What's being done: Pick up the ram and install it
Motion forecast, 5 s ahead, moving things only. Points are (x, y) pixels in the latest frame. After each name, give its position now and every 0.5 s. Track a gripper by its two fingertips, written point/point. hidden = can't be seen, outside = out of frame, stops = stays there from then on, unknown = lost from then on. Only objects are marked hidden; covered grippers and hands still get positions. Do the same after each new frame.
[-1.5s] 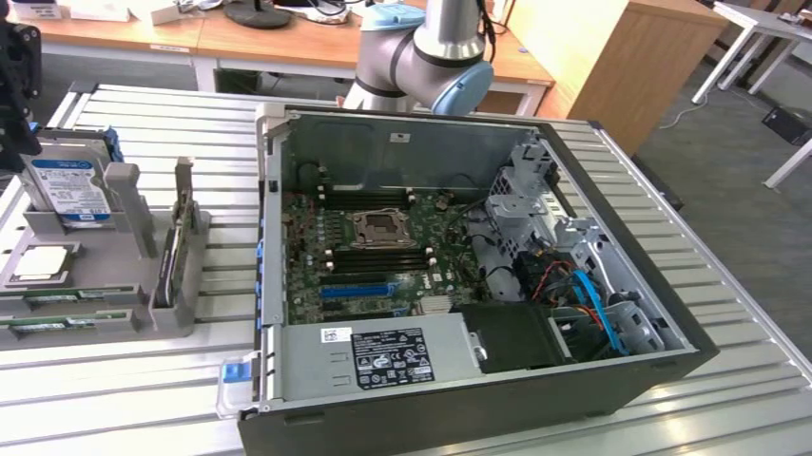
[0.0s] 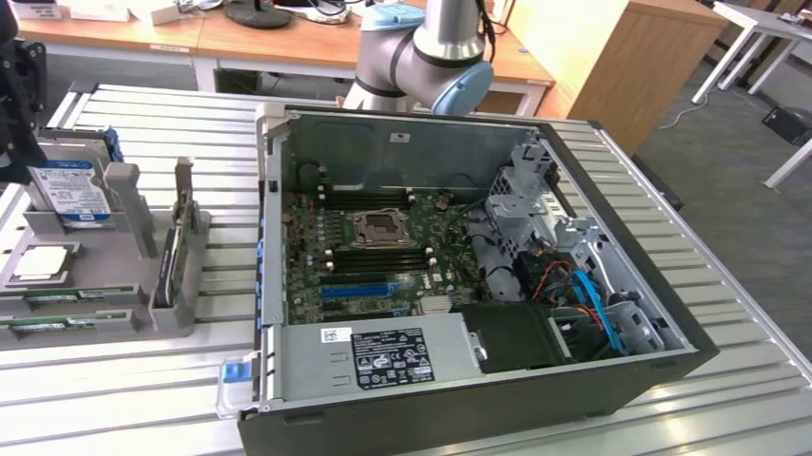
black robot gripper: (22, 182)/(38, 165) (24, 186)/(40, 168) (26, 190)/(42, 172) (28, 194)/(44, 175) (30, 198)/(46, 179) (32, 201)/(47, 182) (33, 204)/(48, 185) (33, 207)/(48, 188) (32, 209)/(47, 190) (27, 215)/(43, 196) (24, 219)/(40, 201)

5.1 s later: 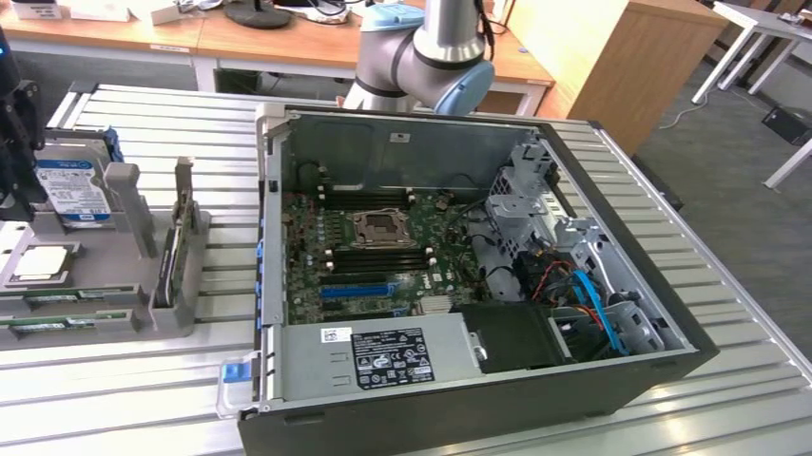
black robot gripper: (23, 220)/(39, 201) (20, 225)/(37, 205) (19, 228)/(36, 208) (20, 229)/(37, 209) (22, 232)/(39, 212) (25, 236)/(41, 216) (27, 240)/(43, 219) (29, 243)/(45, 223) (31, 246)/(46, 226) stops

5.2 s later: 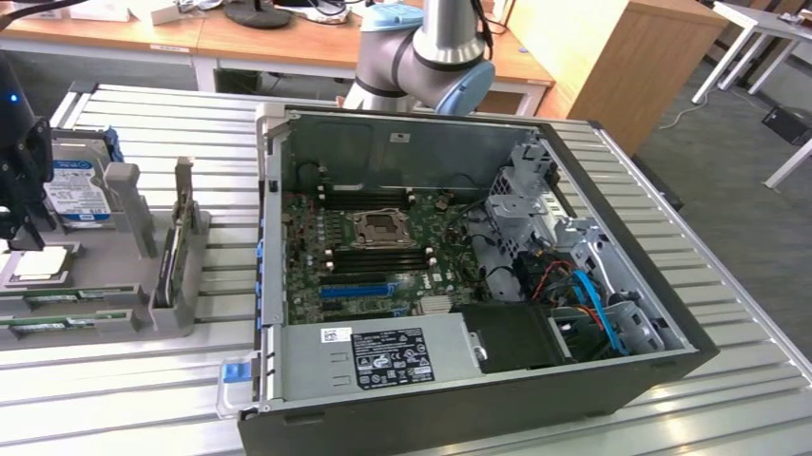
black robot gripper: (33, 250)/(48, 229) (31, 254)/(46, 234) (30, 259)/(45, 238) (31, 262)/(46, 242) (32, 266)/(47, 245) (33, 270)/(48, 248) (35, 273)/(50, 251) (35, 275)/(51, 253) stops

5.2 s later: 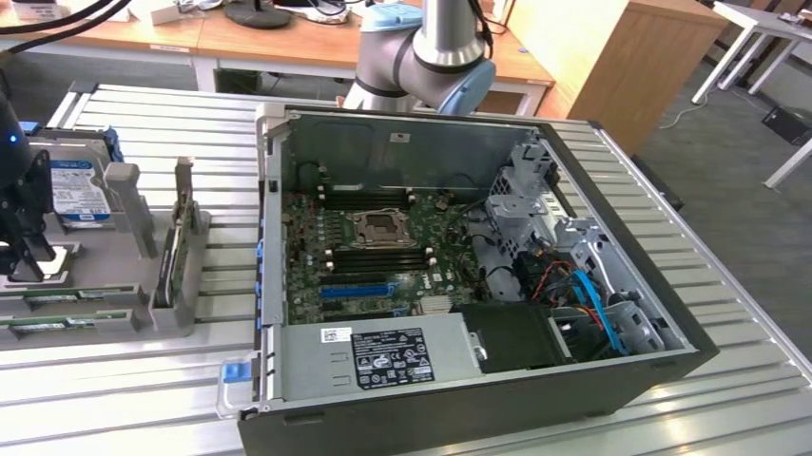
black robot gripper: (33, 281)/(48, 260) (35, 284)/(50, 263) (36, 287)/(52, 266) (38, 290)/(53, 269) (40, 293)/(55, 272) (42, 296)/(56, 274) (44, 298)/(58, 276) (46, 300)/(59, 278) stops

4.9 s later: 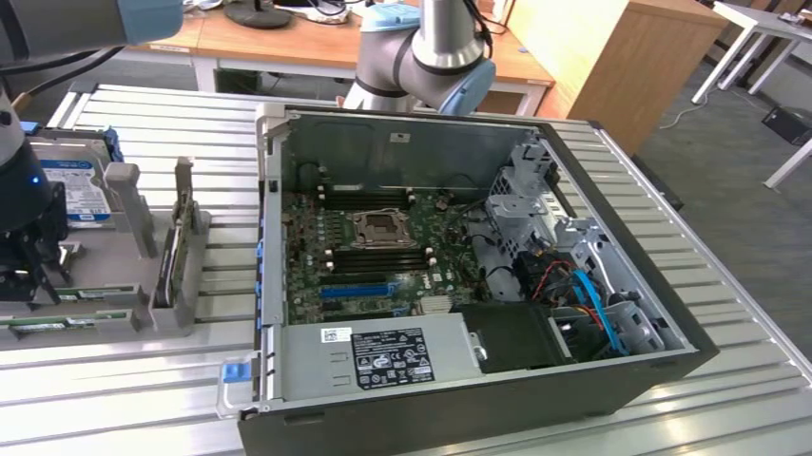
black robot gripper: (49, 303)/(63, 281) (48, 305)/(62, 284) (48, 307)/(62, 286) (48, 309)/(62, 288) (50, 311)/(64, 289) (51, 312)/(64, 291) (53, 314)/(66, 293) (55, 317)/(67, 295) (57, 320)/(69, 297) stops

